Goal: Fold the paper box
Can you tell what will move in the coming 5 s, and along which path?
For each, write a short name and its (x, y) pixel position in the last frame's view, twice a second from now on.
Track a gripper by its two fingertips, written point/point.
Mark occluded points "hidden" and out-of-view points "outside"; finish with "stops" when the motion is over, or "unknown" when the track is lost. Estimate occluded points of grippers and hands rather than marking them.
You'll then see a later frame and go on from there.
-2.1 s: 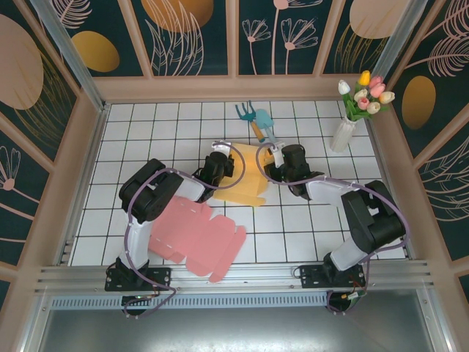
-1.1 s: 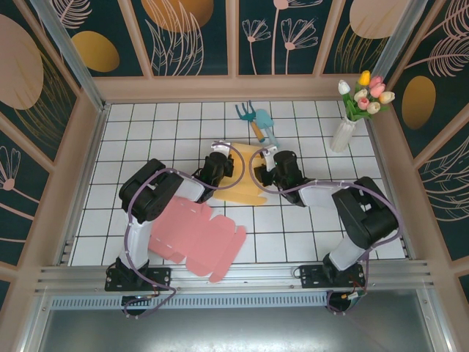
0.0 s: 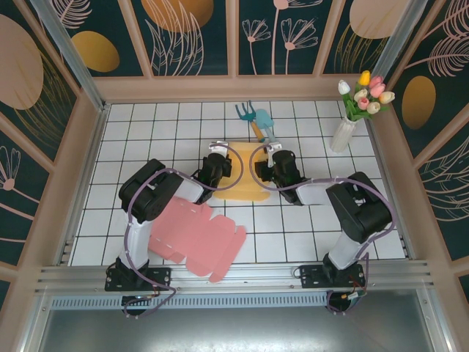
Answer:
robot's right gripper: (258, 162)/(267, 160) (258, 166)/(269, 162) (279, 164)/(293, 161) (265, 173)/(277, 169) (259, 173)/(270, 169) (259, 166)/(267, 164) (265, 158)/(271, 158) (273, 153)/(277, 154) (269, 154)/(278, 155) (264, 151)/(276, 151) (262, 149)/(272, 149)

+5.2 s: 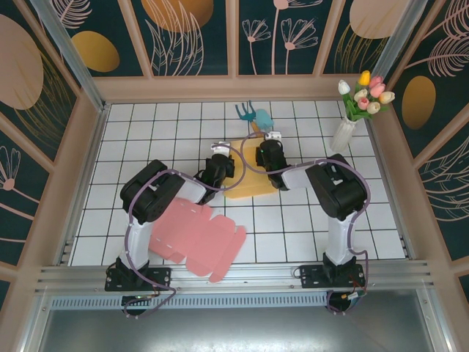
robot's right gripper: (263, 149)/(272, 149) (272, 151)/(280, 153) (265, 154)/(278, 155) (269, 158)/(283, 158) (275, 163)/(287, 163) (268, 159)/(277, 157) (261, 159)/(267, 157) (262, 150)/(269, 149) (270, 148)/(274, 148) (274, 149)/(280, 150) (266, 146)/(276, 148)

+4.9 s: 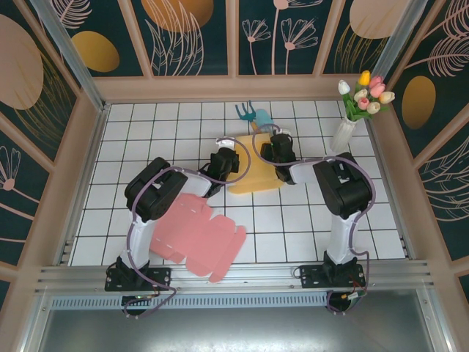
yellow paper box: (256, 163) (256, 161) (254, 163) (251, 165) (247, 161) (244, 162) (230, 188) (238, 181) (247, 175) stops
robot's left gripper: (228, 151)/(230, 151) (228, 151)/(229, 151) (232, 151)/(234, 151) (229, 150)/(231, 150) (229, 150)/(231, 151) (234, 127)/(236, 128) (235, 157)/(235, 159) (262, 165)/(255, 174) (256, 141)/(259, 153) (213, 178)/(231, 183) (215, 179)/(231, 182)
robot's right gripper: (267, 147)/(277, 148) (266, 144)/(274, 145) (273, 145)/(279, 146) (268, 152)/(280, 152) (279, 156)/(296, 156) (295, 165)/(313, 165) (317, 164)/(335, 166) (325, 167)/(343, 171) (323, 168)/(342, 173) (289, 167)/(307, 166) (273, 165)/(286, 164)

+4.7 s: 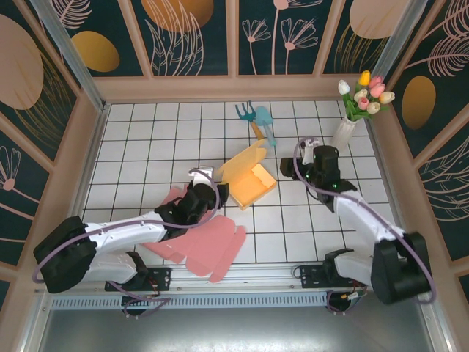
robot's left gripper: (208, 180)/(225, 183) (219, 177)/(230, 179) (224, 174)/(224, 174) (227, 179)/(228, 179) (226, 184)/(227, 184) (227, 182)/(228, 183) (228, 184)/(228, 185) (229, 186)/(229, 186) (222, 181)/(223, 181) (227, 184)/(228, 184) (231, 184)/(232, 184)
robot's right gripper: (283, 161)/(299, 160) (270, 169)/(281, 168) (261, 171)/(269, 170) (258, 180)/(266, 176) (254, 183)/(262, 176) (257, 177)/(263, 171) (260, 175)/(262, 172) (264, 176)/(266, 174) (260, 169)/(262, 167) (265, 175)/(273, 168) (269, 162)/(277, 158)

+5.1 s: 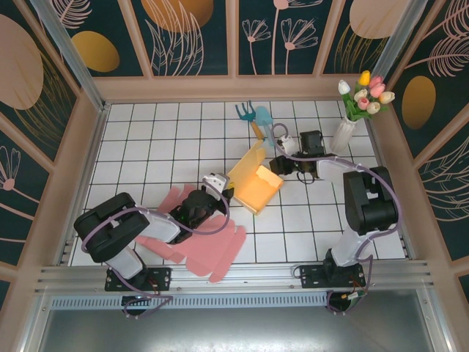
yellow paper box: (254, 180) (255, 180) (257, 181) (258, 181) (259, 181) (255, 176) (251, 173) (248, 175) (247, 177) (244, 179) (241, 181)
robot's left gripper: (232, 184)/(233, 184) (234, 184)/(234, 185) (235, 184)/(236, 184) (236, 183)/(236, 184) (236, 183)/(237, 184) (234, 180)/(235, 180) (228, 177)/(228, 177) (227, 176)/(228, 177) (226, 179)/(226, 180) (223, 185)/(223, 185) (219, 188)/(220, 188)
robot's right gripper: (270, 164)/(275, 162) (265, 167)/(268, 166) (267, 168)/(270, 168) (266, 170)/(269, 170) (269, 172)/(271, 173) (260, 168)/(262, 168) (257, 167)/(260, 165) (261, 169)/(263, 167) (261, 171)/(264, 168) (257, 178)/(261, 172) (256, 178)/(258, 175)

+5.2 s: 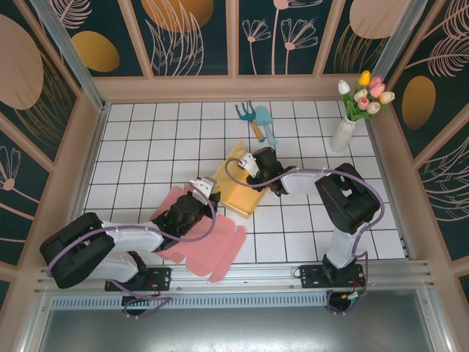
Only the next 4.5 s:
yellow paper box: (240, 182) (244, 182) (246, 183) (247, 185) (258, 190) stops
robot's left gripper: (218, 188)/(219, 189) (220, 188)/(220, 189) (222, 187)/(222, 188) (224, 187)/(225, 187) (237, 186)/(238, 187) (240, 182)/(240, 183) stops
robot's right gripper: (255, 177)/(258, 173) (257, 181)/(265, 173) (263, 174)/(273, 166) (269, 167)/(281, 161) (295, 159)/(308, 158) (293, 167)/(304, 160) (292, 161)/(300, 149) (285, 170)/(289, 156) (279, 172)/(282, 160) (278, 175)/(279, 165)

